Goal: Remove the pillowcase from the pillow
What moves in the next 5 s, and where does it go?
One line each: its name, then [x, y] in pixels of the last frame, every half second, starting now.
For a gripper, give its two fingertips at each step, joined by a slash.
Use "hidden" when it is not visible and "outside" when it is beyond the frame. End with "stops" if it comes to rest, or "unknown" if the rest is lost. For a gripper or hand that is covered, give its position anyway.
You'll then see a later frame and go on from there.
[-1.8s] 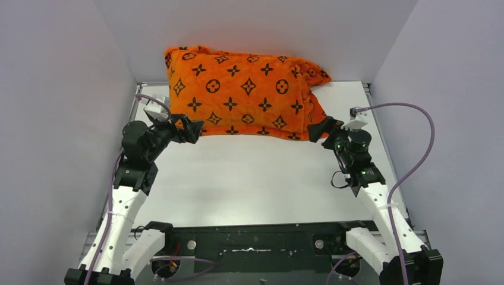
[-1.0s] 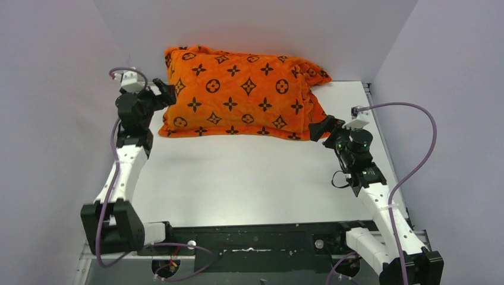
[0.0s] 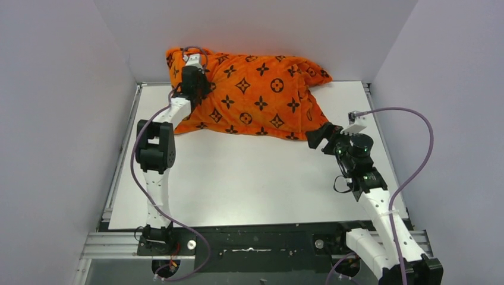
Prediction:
orange patterned pillowcase: [243, 94] [229, 97] [216, 99] [211, 100] [206, 100] [202, 104] [197, 109] [196, 109] [199, 111] stops
robot's left gripper: [208, 85]/[208, 85] [166, 82]/[166, 82] [172, 75]/[189, 72] [208, 65]/[217, 78] [222, 88]/[240, 92] [246, 92]/[265, 98] [237, 101]/[256, 105] [230, 107]/[249, 113] [195, 101]/[215, 101] [207, 109]/[207, 109] [209, 113]/[209, 113]
robot's right gripper: [309, 132]/[327, 136] [305, 106]/[319, 111] [267, 103]/[279, 103] [268, 105]/[278, 108] [264, 111]/[264, 111] [254, 123]/[255, 123] [255, 126]/[255, 126] [257, 127]/[257, 127] [264, 124]/[265, 124] [273, 138]/[273, 138] [263, 121]/[281, 118]

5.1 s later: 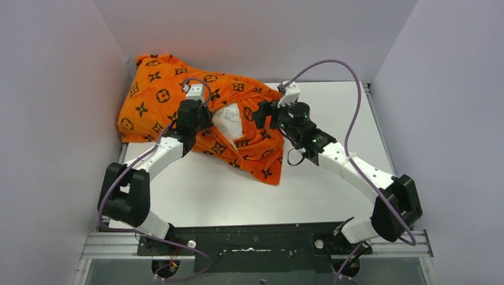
orange patterned pillowcase: [201, 113] [202, 114] [205, 117] [221, 125] [219, 127] [219, 128] [219, 128] [218, 127] [215, 127] [212, 128] [208, 122]
white pillow: [195, 109] [196, 110] [201, 113] [218, 121] [217, 122] [217, 122] [217, 122] [214, 121] [211, 121] [209, 121] [206, 117]
robot's left gripper: [211, 114]/[211, 114] [213, 116]/[213, 116] [212, 117]/[212, 117] [218, 122]/[218, 122] [217, 122]/[217, 122] [218, 121]/[218, 121] [219, 122]/[219, 122] [231, 126]/[232, 126] [238, 131]/[253, 147] [254, 144]/[265, 160] [263, 160]/[271, 176]
robot's right gripper: [255, 113]/[274, 109] [245, 122]/[257, 119] [274, 129]/[274, 129] [315, 143]/[315, 143] [298, 147]/[302, 148] [278, 119]/[297, 120] [271, 126]/[286, 131] [268, 130]/[269, 130] [263, 124]/[264, 125] [262, 126]/[263, 126] [259, 117]/[260, 117]

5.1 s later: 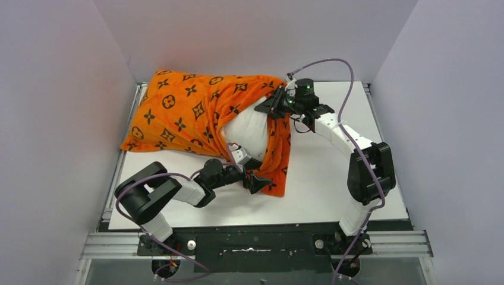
orange patterned pillowcase: [207, 120] [203, 115] [202, 118] [203, 119] [204, 120] [206, 124] [204, 126] [202, 128] [197, 129] [186, 130] [183, 127]
white pillow: [206, 116] [203, 111] [203, 114] [204, 117] [205, 116] [200, 115] [197, 116] [195, 118] [190, 120] [181, 120] [180, 117]
robot's left gripper: [263, 164]/[271, 179] [262, 161]/[272, 173] [255, 147]/[269, 166] [253, 147]/[263, 165] [256, 145]/[256, 145] [231, 129]/[231, 129] [216, 130]/[216, 131] [208, 132]/[209, 133] [201, 131]/[201, 131] [199, 121]/[199, 121] [200, 106]/[200, 107]
robot's right gripper: [257, 109]/[258, 109] [249, 91]/[249, 92] [255, 100]/[256, 100] [259, 108]/[260, 108] [260, 109]/[260, 110] [268, 106]/[286, 109] [263, 121]/[279, 117] [269, 119]/[269, 119] [269, 122]/[269, 122] [254, 142]/[254, 142] [256, 140]/[256, 140]

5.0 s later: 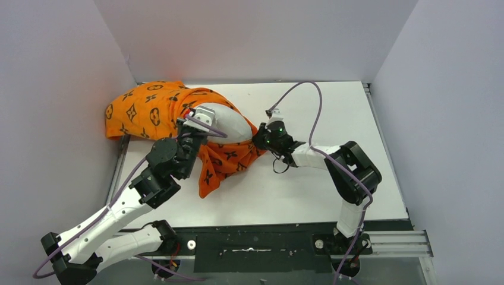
orange patterned pillowcase: [183, 127] [178, 122] [175, 119] [191, 124] [196, 125] [184, 124] [182, 124] [194, 125] [205, 129] [206, 132] [216, 132]
white pillow: [180, 117] [179, 114] [179, 113] [204, 109] [206, 110] [193, 117] [192, 117] [203, 123] [215, 129] [220, 133] [235, 131]
robot's left gripper: [200, 106]/[200, 106] [199, 95]/[200, 96] [206, 87]/[206, 87] [196, 73]/[197, 73] [214, 101]/[215, 101] [224, 116]/[224, 116] [227, 121]/[227, 121] [200, 108]/[221, 119] [226, 101]/[239, 111] [243, 113]/[245, 114] [218, 103]/[218, 103]
robot's right gripper: [256, 140]/[256, 140] [255, 144]/[255, 144] [254, 146]/[254, 146] [275, 139]/[292, 145] [306, 94]/[317, 107] [262, 109]/[261, 130] [245, 107]/[243, 129] [253, 122]/[253, 122] [273, 138]/[273, 138] [273, 142]/[273, 142] [305, 132]/[306, 132]

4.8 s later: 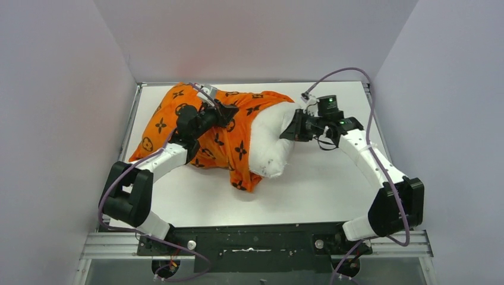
orange patterned pillowcase: [209, 132] [227, 132] [245, 131] [250, 129] [248, 133] [248, 137] [227, 139] [223, 141] [229, 147] [235, 151] [242, 148]
white pillow: [226, 133] [251, 127] [276, 121] [285, 118] [295, 124] [297, 128] [267, 132] [263, 134] [277, 138] [289, 135] [294, 118]
robot's left gripper: [236, 107]/[236, 107] [204, 109]/[207, 109] [193, 137]/[208, 134] [205, 137]/[205, 137] [176, 133]/[176, 133] [162, 139]/[171, 132] [185, 91]/[199, 90] [215, 97]/[217, 98] [191, 103]/[191, 103] [175, 122]/[175, 122] [220, 114]/[237, 122]
robot's right gripper: [283, 137]/[284, 137] [319, 137]/[320, 137] [334, 106]/[335, 106] [342, 97]/[342, 98] [369, 109]/[369, 110] [370, 111]/[370, 112] [320, 115]/[321, 116] [315, 127]/[316, 128] [329, 123]/[329, 124] [352, 127]/[352, 127] [348, 92]/[349, 93]

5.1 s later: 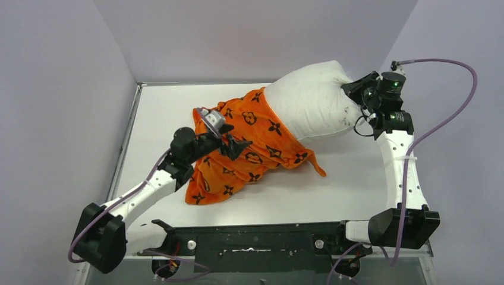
orange patterned pillowcase: [246, 146] [246, 145] [255, 139] [265, 141] [275, 140] [251, 135] [244, 134] [240, 137] [242, 136] [243, 135] [182, 120]
white pillow: [293, 113] [290, 108] [304, 103] [332, 109] [317, 90] [291, 87] [283, 86] [281, 89] [287, 82] [280, 89] [191, 49]
robot's left gripper: [233, 126]/[248, 141] [236, 140]/[243, 146] [239, 142]/[239, 142] [230, 159]/[230, 159] [230, 134]/[249, 140] [280, 127]/[296, 148] [271, 117]/[291, 132] [258, 129]/[280, 144] [277, 85]/[294, 106] [257, 84]/[258, 85] [170, 34]/[171, 35]
robot's right gripper: [346, 87]/[346, 88] [340, 79]/[341, 80] [359, 71]/[360, 72] [402, 78]/[403, 80] [360, 54]/[361, 54] [324, 59]/[325, 59] [314, 62]/[315, 62] [313, 64]/[314, 64] [314, 63]/[316, 63] [305, 72]/[333, 74] [297, 85]/[317, 80]

